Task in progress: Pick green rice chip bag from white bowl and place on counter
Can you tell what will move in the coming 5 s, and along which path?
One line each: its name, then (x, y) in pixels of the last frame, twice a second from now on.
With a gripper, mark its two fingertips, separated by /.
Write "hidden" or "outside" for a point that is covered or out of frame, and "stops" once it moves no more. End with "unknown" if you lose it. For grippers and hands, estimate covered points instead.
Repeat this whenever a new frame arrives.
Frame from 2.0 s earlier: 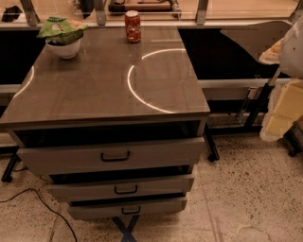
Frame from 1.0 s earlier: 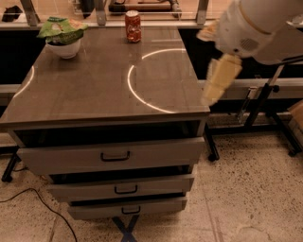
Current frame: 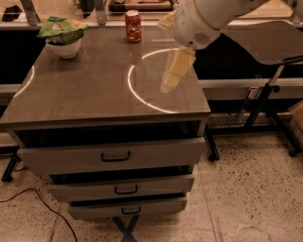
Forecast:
green rice chip bag: (62, 31) (62, 31) (62, 31) (62, 31) (62, 31) (62, 31) (62, 31) (61, 29) (61, 27) (59, 10) (68, 1)
robot gripper: (164, 90)/(158, 24) (129, 73)/(121, 11) (109, 57)/(101, 3) (93, 48)/(87, 0) (80, 52)/(78, 0) (68, 55)/(69, 0) (55, 48)/(59, 7) (53, 39)/(56, 12) (53, 28)/(55, 11) (49, 8)/(52, 3) (58, 0)/(61, 0)

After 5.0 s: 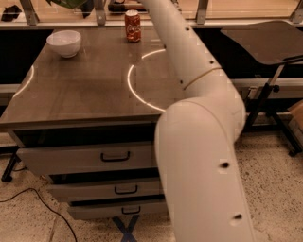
green rice chip bag: (68, 1) (73, 9) (77, 25) (78, 39) (78, 40) (77, 43) (78, 49) (88, 51) (96, 61) (101, 71) (101, 71)
robot gripper: (58, 0)/(61, 0) (66, 6)/(69, 0) (72, 22)/(76, 10) (74, 36)/(79, 20) (73, 37)/(78, 20) (72, 39)/(76, 21) (72, 41)/(73, 23) (87, 44)/(86, 27) (97, 54)/(96, 13) (107, 53)/(107, 0) (121, 27)/(121, 0)

